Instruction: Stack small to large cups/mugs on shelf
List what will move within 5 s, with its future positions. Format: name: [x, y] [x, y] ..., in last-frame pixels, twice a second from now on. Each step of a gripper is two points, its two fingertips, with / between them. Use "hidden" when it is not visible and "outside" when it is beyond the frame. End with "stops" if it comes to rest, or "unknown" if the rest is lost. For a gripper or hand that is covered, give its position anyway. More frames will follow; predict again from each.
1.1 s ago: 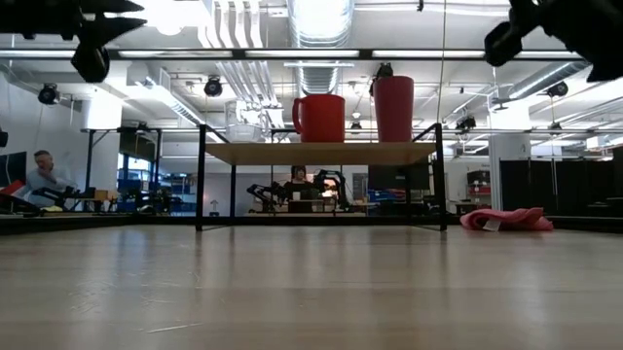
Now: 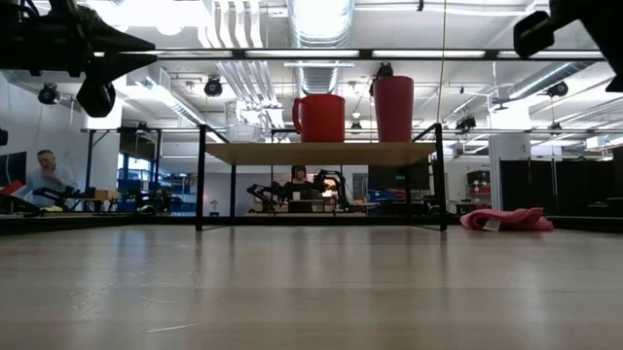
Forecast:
robot's left gripper: [155, 53]/[154, 45] [156, 54]/[155, 46] [156, 58]/[155, 51] [161, 81]/[160, 75] [161, 89]/[159, 83] [161, 100]/[159, 93] [163, 119]/[162, 113] [164, 127]/[163, 122] stops
robot's right gripper: outside outside [527, 16]/[515, 29] [507, 44]/[498, 55] [506, 50]/[497, 62] [506, 84]/[499, 94] stops

